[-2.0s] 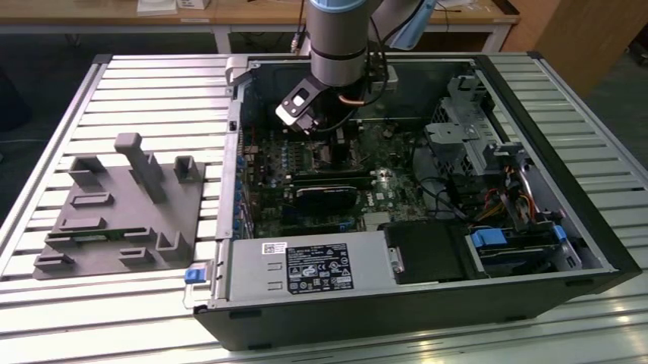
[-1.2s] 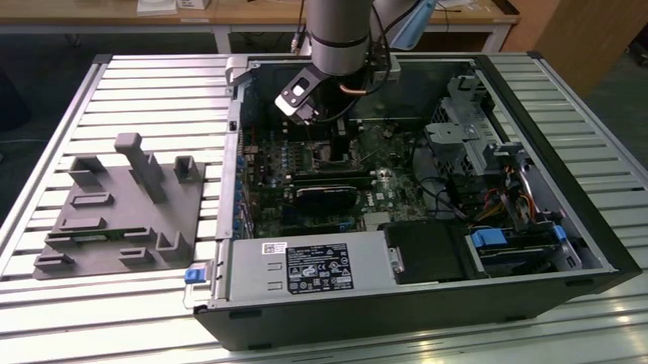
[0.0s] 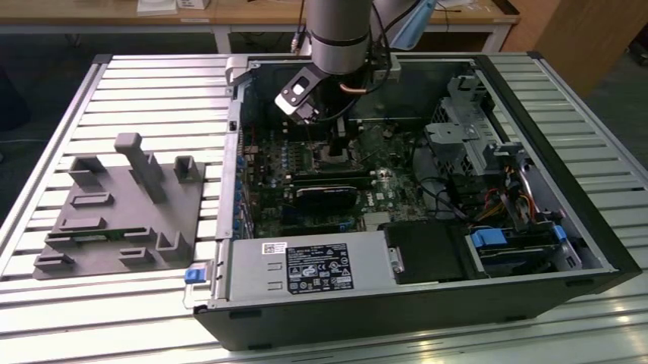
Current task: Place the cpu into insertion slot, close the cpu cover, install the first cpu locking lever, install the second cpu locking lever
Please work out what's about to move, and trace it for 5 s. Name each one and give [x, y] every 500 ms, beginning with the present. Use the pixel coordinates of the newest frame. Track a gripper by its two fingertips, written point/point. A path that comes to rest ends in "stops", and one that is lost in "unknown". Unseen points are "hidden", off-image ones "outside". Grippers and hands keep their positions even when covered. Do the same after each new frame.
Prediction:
gripper: [337, 163]/[334, 148] [336, 158]/[335, 153] [336, 155]/[336, 155] [336, 155]/[336, 155] [337, 155]/[337, 155] [338, 153]/[338, 152] [338, 149]/[338, 148] stops

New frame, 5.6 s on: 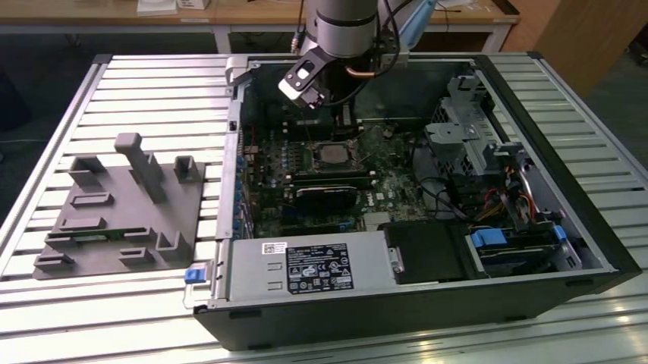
gripper: [340, 146]/[340, 146] [341, 144]/[340, 144] [341, 140]/[341, 140] [341, 139]/[341, 139] [347, 139]/[347, 138] [353, 138]/[353, 138] [359, 138]/[359, 138] [366, 137]/[366, 137] [372, 137]/[372, 137] [381, 137]/[380, 136] [388, 136]/[387, 136]

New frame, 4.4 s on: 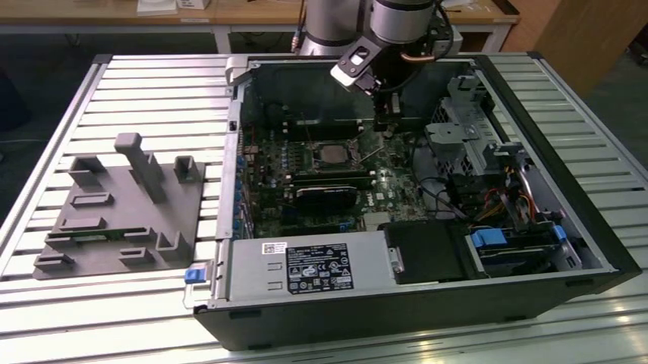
gripper: [379, 137]/[379, 136] [386, 136]/[386, 136] [390, 136]/[390, 136] [391, 138]/[391, 138] [392, 140]/[392, 140] [391, 143]/[391, 142] [391, 143]/[391, 142] [390, 143]/[390, 142] [387, 143]/[387, 143] [382, 143]/[382, 143] [376, 144]/[376, 143]

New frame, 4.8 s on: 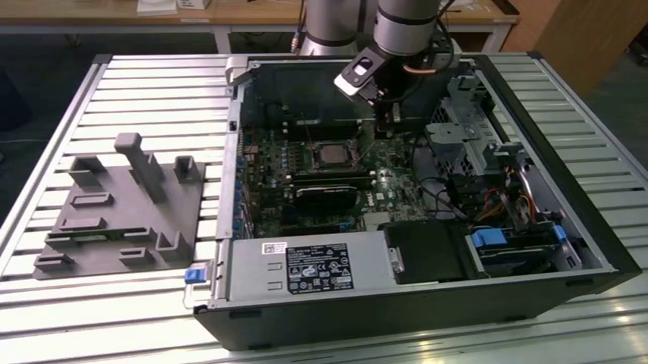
metal CPU socket cover: [364, 141] [360, 140] [355, 140] [350, 142] [345, 145] [340, 149] [335, 153] stops
gripper: [378, 143]/[378, 143] [372, 144]/[372, 144] [365, 144]/[365, 144] [359, 145]/[359, 144] [353, 145]/[353, 145] [348, 145]/[348, 145] [345, 147]/[345, 146] stops

